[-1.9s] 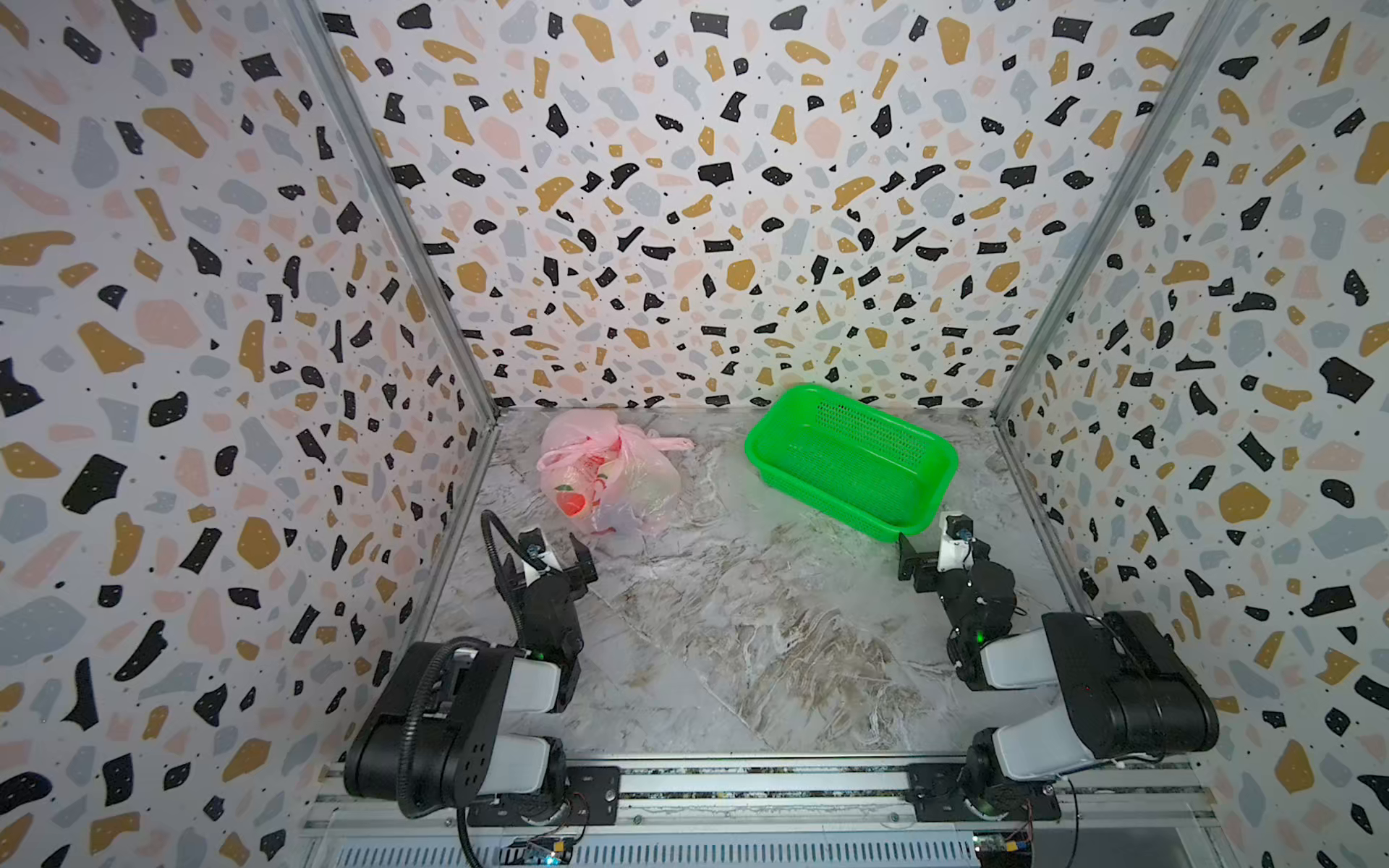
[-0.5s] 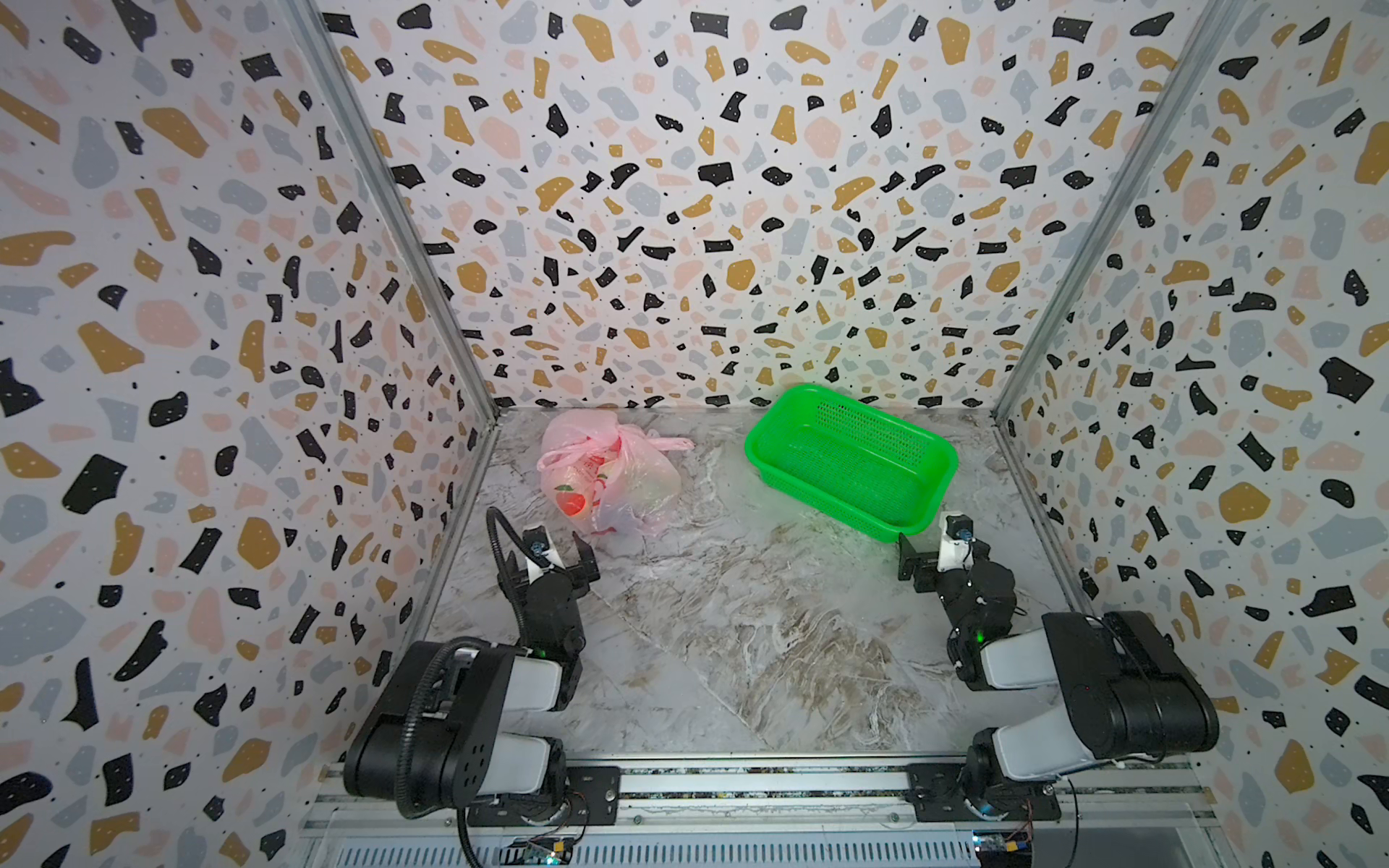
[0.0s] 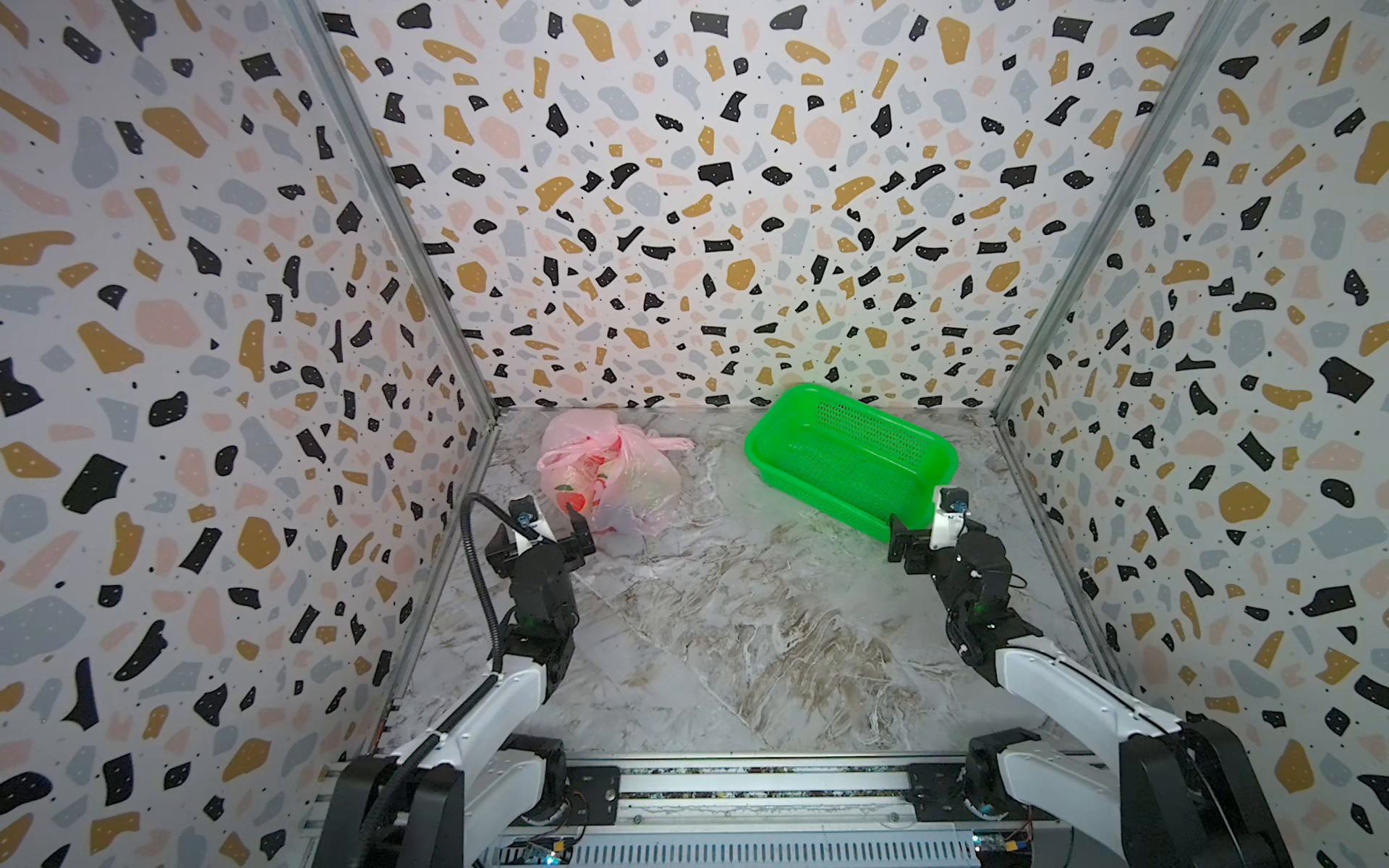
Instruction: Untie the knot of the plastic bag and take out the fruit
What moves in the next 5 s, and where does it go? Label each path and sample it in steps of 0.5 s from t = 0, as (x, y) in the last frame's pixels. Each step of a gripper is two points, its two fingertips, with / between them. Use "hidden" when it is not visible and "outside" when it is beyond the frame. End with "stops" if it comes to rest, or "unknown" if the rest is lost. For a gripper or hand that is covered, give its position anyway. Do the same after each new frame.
green plastic basket: (851, 460) (851, 460) (851, 460) (877, 466) (934, 477) (955, 471) stops
pink plastic bag of fruit: (608, 469) (608, 469) (608, 469) (608, 469) (608, 469) (608, 469) (608, 469) (608, 469) (608, 469) (615, 470) (635, 474)
left gripper: (501, 527)/(575, 512) (601, 521)/(629, 510) (625, 534)/(653, 523) (625, 534)/(653, 523) (625, 534)/(654, 523) (626, 528)/(653, 517) (613, 483)/(634, 472) (611, 457)/(630, 446) (625, 460)/(649, 451) (631, 460)/(655, 453) (652, 469)/(676, 462)
right gripper: (894, 519)/(968, 519) (833, 490)/(868, 480) (805, 493)/(823, 484) (819, 495)/(830, 487) (856, 481)/(864, 475) (870, 465)/(878, 458) (855, 471)/(873, 462) (844, 482)/(868, 470) (839, 498)/(861, 485) stops

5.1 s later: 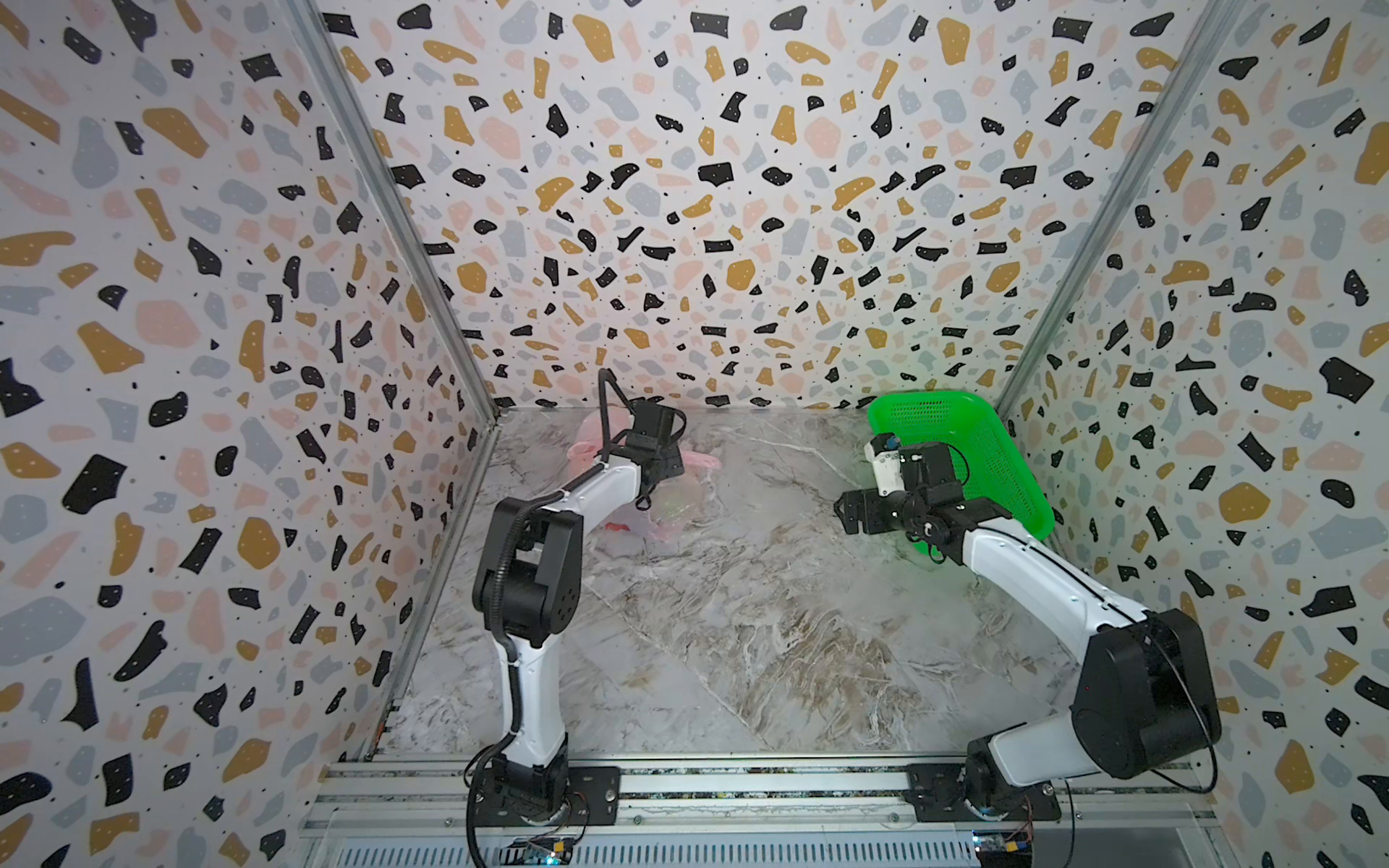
pink plastic bag of fruit: (640, 475) (762, 536) (770, 567) stops
left gripper: (658, 471)/(681, 464) (764, 534)/(764, 560) (753, 549)/(755, 568) (739, 578)/(744, 597) (744, 584)/(751, 602) (743, 579)/(746, 591) (739, 577)/(741, 588) (736, 577)/(738, 588) (731, 575)/(733, 585) (719, 566)/(721, 575) (705, 561)/(707, 569)
right gripper: (833, 506)/(855, 493) (851, 501)/(872, 488) (846, 515)/(872, 504) (828, 539)/(858, 528) (821, 548)/(851, 536) (803, 556)/(835, 543) (783, 551)/(812, 542) (778, 540)/(792, 535) (796, 542)/(805, 537) (822, 542)/(830, 538) (852, 550)/(859, 545)

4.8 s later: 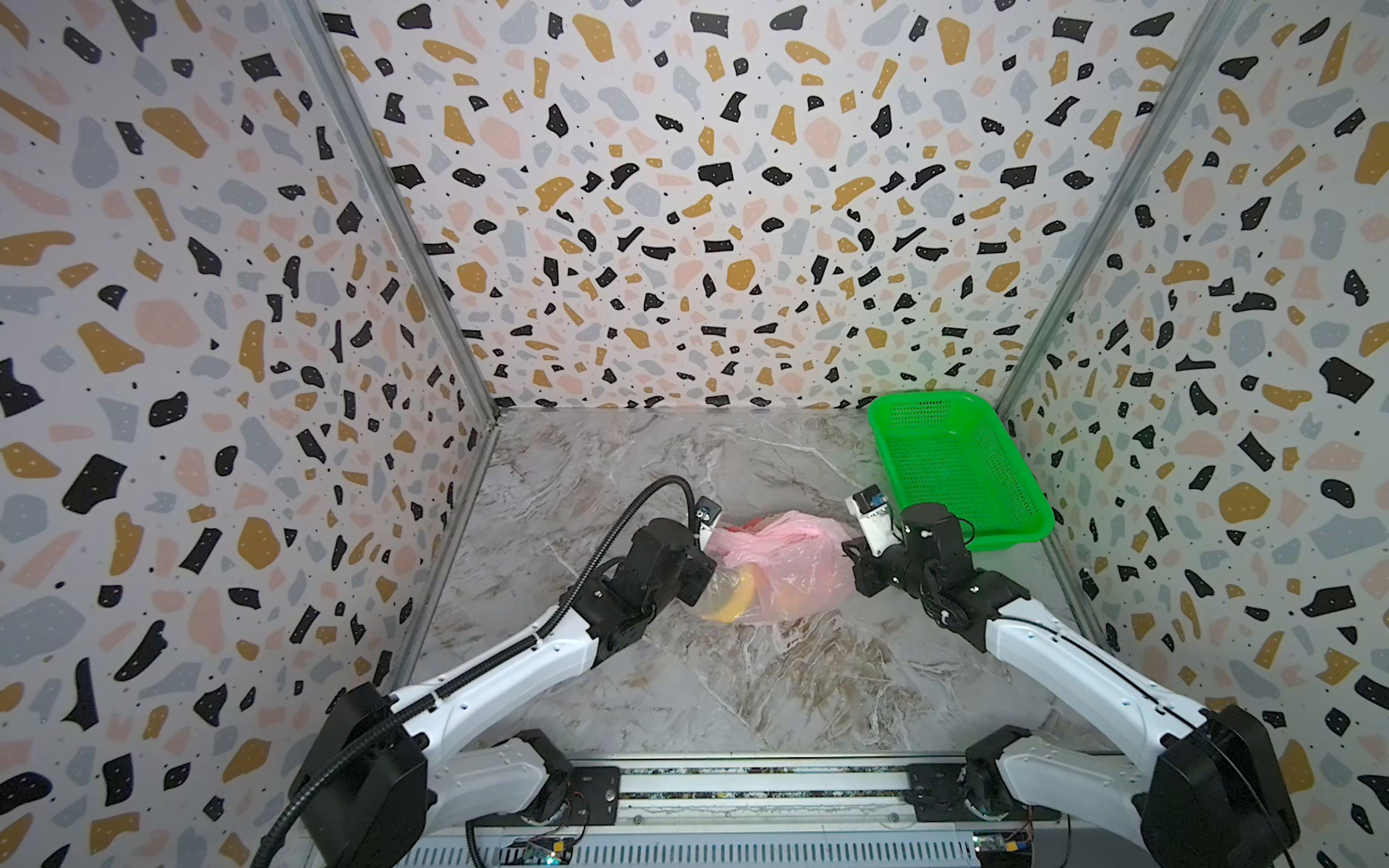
pink plastic bag of fruit: (777, 571) (778, 572) (782, 575) (787, 578) (790, 581) (789, 582) (788, 582) (784, 582) (796, 569) (809, 556) (803, 591)
left gripper: (712, 560)/(714, 569) (696, 561)/(699, 570) (698, 562)/(702, 571) (727, 554)/(733, 562) (772, 529)/(778, 538) (739, 544)/(745, 552) (709, 557)/(713, 566) (699, 566)/(704, 574) (714, 544)/(719, 552) (730, 520)/(737, 527) (712, 542)/(720, 548)
right gripper: (844, 545)/(851, 540) (861, 556)/(868, 550) (869, 564)/(876, 557) (869, 568)/(875, 561) (870, 573)/(877, 566) (842, 556)/(865, 551) (808, 550)/(845, 540) (793, 559)/(812, 552) (830, 537)/(843, 531) (870, 512)/(879, 507) (847, 570)/(865, 566)

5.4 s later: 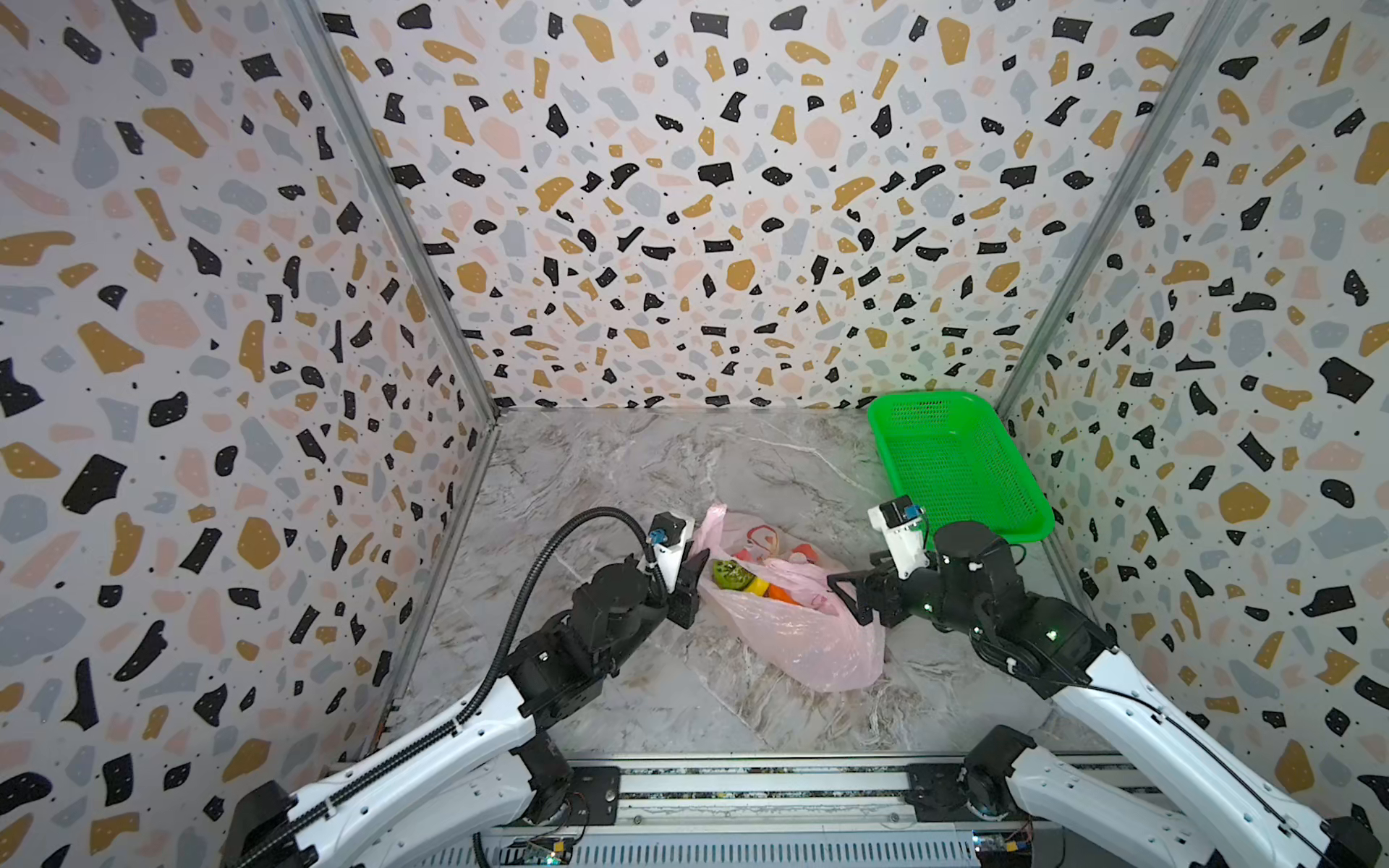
yellow banana: (753, 592) (753, 592) (759, 583) (766, 570) (767, 567) (766, 569) (766, 568) (767, 566) (767, 564) (760, 575) (760, 573)
left gripper: (699, 551)/(708, 553) (694, 551)/(703, 553) (691, 549)/(700, 552) (698, 560)/(706, 561) (692, 555)/(715, 547) (707, 550)/(734, 547) (733, 553)/(750, 563) (724, 551)/(732, 560) (733, 554)/(739, 562) (718, 569)/(725, 575) (725, 560)/(734, 566)
right gripper: (827, 579)/(857, 573) (755, 564)/(792, 549) (753, 547)/(774, 536) (763, 512)/(773, 506) (761, 503)/(770, 498) (757, 509)/(766, 502) (758, 511)/(767, 504) (762, 515)/(771, 509) (767, 522)/(782, 514) (784, 536)/(818, 525) (755, 597)/(792, 579)

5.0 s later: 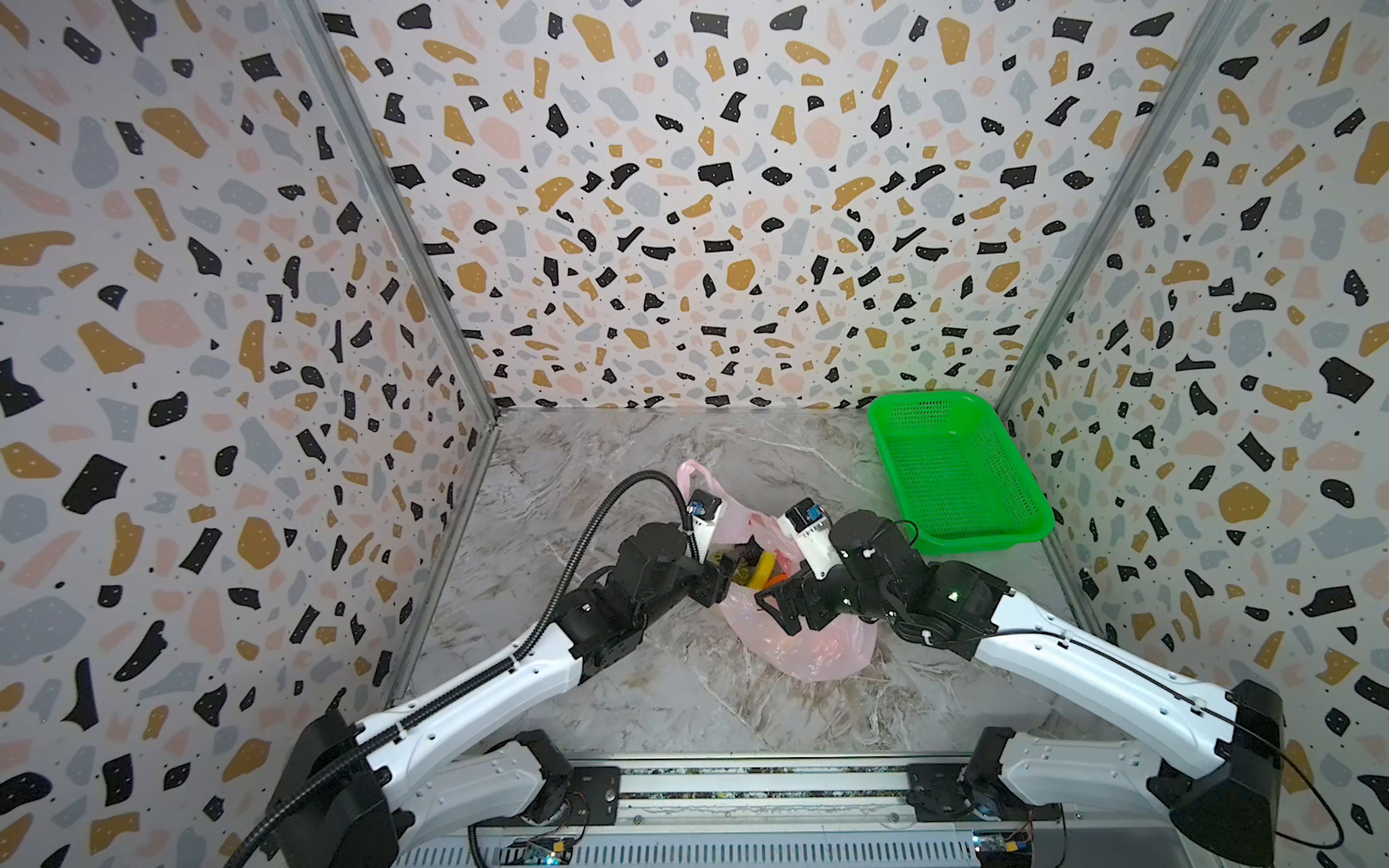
pink plastic bag of fruit: (792, 595) (790, 600) (786, 610) (784, 621) (774, 637) (768, 642) (769, 628) (772, 610) stops
yellow banana: (760, 573) (754, 579) (744, 590) (739, 599) (731, 615) (726, 625) (726, 620) stops
orange fruit: (779, 588) (775, 594) (768, 603) (760, 609) (760, 626) (759, 628) (758, 608) (761, 591) stops
bumpy green fruit: (734, 569) (729, 575) (723, 586) (721, 598) (717, 609) hidden hidden hidden hidden hidden hidden
left gripper: (725, 560)/(734, 566) (725, 549)/(736, 550) (721, 560)/(729, 558) (710, 569)/(719, 569) (710, 576)/(720, 576) (707, 597)/(718, 597) (700, 617)/(710, 617) (694, 622)/(708, 620) (701, 607)/(726, 601) (723, 563)/(755, 556) (738, 572)/(763, 579)
right gripper: (755, 597)/(792, 579) (753, 604)/(790, 586) (744, 601)/(784, 584) (738, 605)/(768, 585) (746, 649)/(769, 631) (749, 658)/(767, 641) (753, 608)/(765, 596) (760, 558)/(769, 552) stops

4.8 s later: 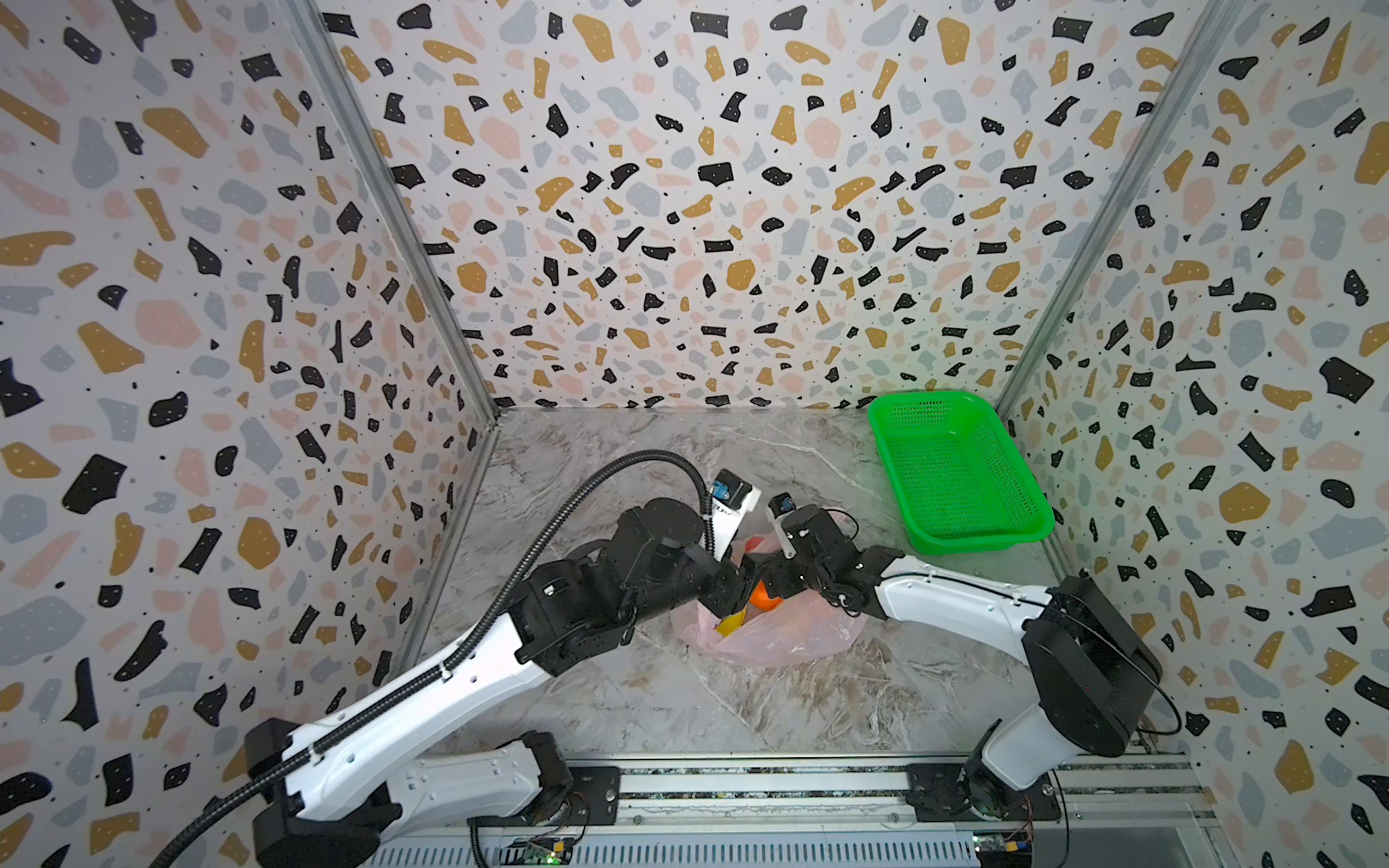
left gripper: (742, 556)/(777, 556) (731, 597)/(742, 614) (725, 610)/(731, 621) (720, 596)/(726, 607) (714, 582)/(719, 591) (708, 570)/(713, 577) stops
right gripper: (757, 564)/(766, 558) (755, 564)/(764, 558) (755, 564)/(764, 558) (751, 586)/(763, 577) (746, 609)/(762, 598) (741, 630)/(762, 616) (737, 645)/(762, 627) (735, 632)/(757, 617) (739, 570)/(750, 564) (767, 567)/(779, 559) (795, 644)/(812, 628)

